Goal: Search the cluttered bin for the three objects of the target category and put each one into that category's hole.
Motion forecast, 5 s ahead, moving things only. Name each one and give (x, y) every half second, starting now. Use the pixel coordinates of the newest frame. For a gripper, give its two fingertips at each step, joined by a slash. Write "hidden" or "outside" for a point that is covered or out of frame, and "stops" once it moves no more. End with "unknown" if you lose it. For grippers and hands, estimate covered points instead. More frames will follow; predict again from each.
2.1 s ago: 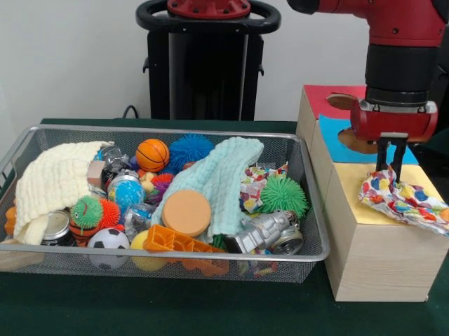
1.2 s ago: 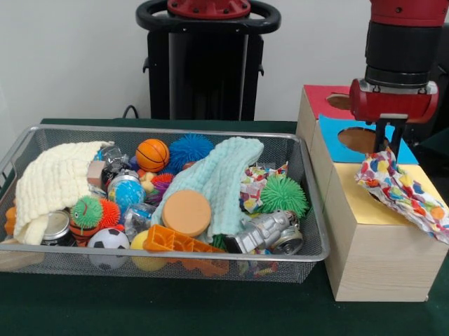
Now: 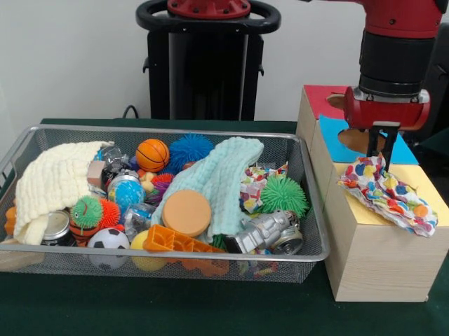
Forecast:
crumpled polka-dot paper: (387, 194) (391, 195) (408, 193) (416, 192) (417, 193) (415, 195) (410, 200) (408, 197) (409, 193) stops
gripper: (371, 171)/(371, 171) (374, 172)/(374, 172) (401, 174)/(401, 174) (412, 175)/(412, 175) (411, 175)/(411, 175) (402, 178)/(402, 178) (383, 182)/(383, 182) (377, 194)/(377, 194) (378, 217)/(378, 217) (378, 222)/(378, 222) (375, 209)/(375, 209)

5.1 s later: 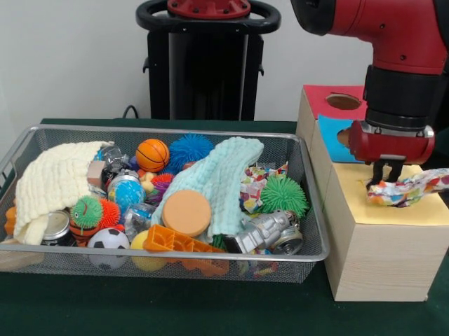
gripper: (375, 205)/(375, 205) (376, 198)/(376, 198) (375, 201)/(375, 201) (375, 214)/(375, 214) (375, 220)/(375, 220) (389, 225)/(370, 224) (389, 226)/(370, 225) (389, 224)/(370, 223) (389, 211)/(369, 210) (391, 196)/(371, 194) (391, 186)/(370, 185)

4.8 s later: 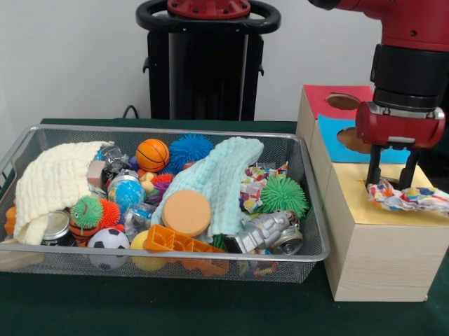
gripper: (392, 191)/(371, 190) (389, 177)/(366, 175) (375, 158)/(349, 156) (372, 150)/(346, 148) (392, 109)/(365, 106) (427, 102)/(397, 100) (448, 121)/(416, 118) outside/(416, 120) (430, 121)/(427, 121) (422, 123)/(422, 123) (410, 141)/(410, 141)

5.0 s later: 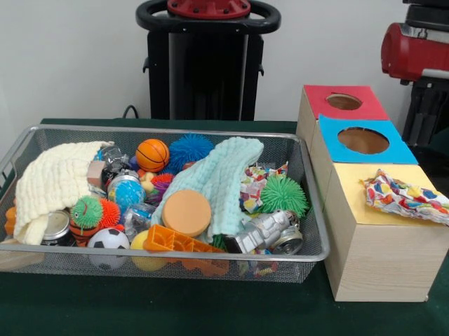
gripper: (410, 142)/(410, 142) (407, 154)/(407, 154) (408, 168)/(408, 168) (419, 179)/(419, 179) (408, 178)/(408, 178) (407, 179)/(407, 179) (402, 183)/(402, 183) (392, 195)/(392, 195) (380, 205)/(380, 205) (377, 204)/(377, 204) (375, 203)/(375, 203)

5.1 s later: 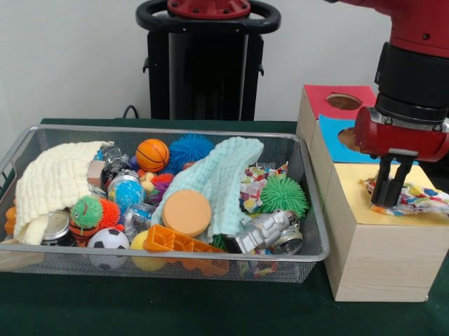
gripper: (377, 203)/(377, 203) (389, 200)/(389, 200) (389, 196)/(389, 196) (384, 195)/(384, 195) (362, 194)/(362, 194) (354, 194)/(354, 194) (362, 172)/(362, 172) (386, 129)/(386, 129) (409, 139)/(409, 139) (410, 158)/(410, 158) (400, 169)/(400, 169)

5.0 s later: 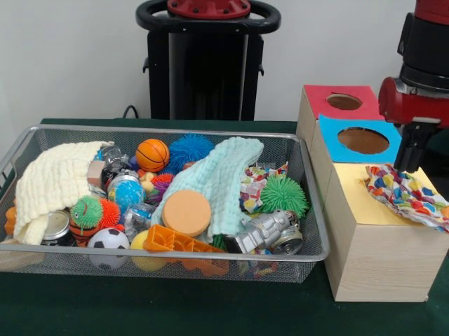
crumpled polka-dot paper: (409, 197) (408, 195) (407, 192) stops
gripper: (400, 169)/(400, 169) (395, 177)/(395, 177) (398, 183)/(398, 183) (393, 186)/(393, 186) (376, 202)/(376, 202) (363, 225)/(363, 225) (363, 226)/(363, 226) (375, 165)/(375, 165) (387, 126)/(387, 126) (404, 143)/(404, 143) (424, 173)/(424, 173)

